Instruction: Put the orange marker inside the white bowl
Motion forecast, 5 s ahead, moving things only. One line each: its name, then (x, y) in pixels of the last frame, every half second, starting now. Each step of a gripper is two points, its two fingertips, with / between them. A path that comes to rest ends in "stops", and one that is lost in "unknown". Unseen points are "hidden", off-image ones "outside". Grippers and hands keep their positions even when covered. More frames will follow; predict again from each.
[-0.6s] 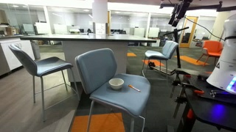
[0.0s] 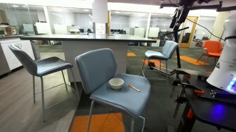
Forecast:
gripper: (170, 28)/(174, 30) (168, 25)/(172, 26) (153, 30)/(154, 30) (139, 48)/(137, 49) (138, 63)/(134, 66) (137, 71)/(132, 74) (134, 78)/(129, 81) (134, 82)/(128, 85) (135, 86)/(130, 88) (133, 88)/(131, 89) (131, 88)/(130, 88)

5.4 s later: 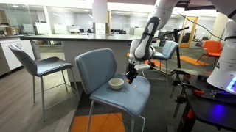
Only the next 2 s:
orange marker: (132, 84) (130, 77) (124, 72) (121, 74) (117, 81)
gripper: (131, 83)/(130, 83) (129, 77)/(128, 77) (123, 71)/(122, 71) (120, 74)/(119, 74) (117, 75)/(116, 76)

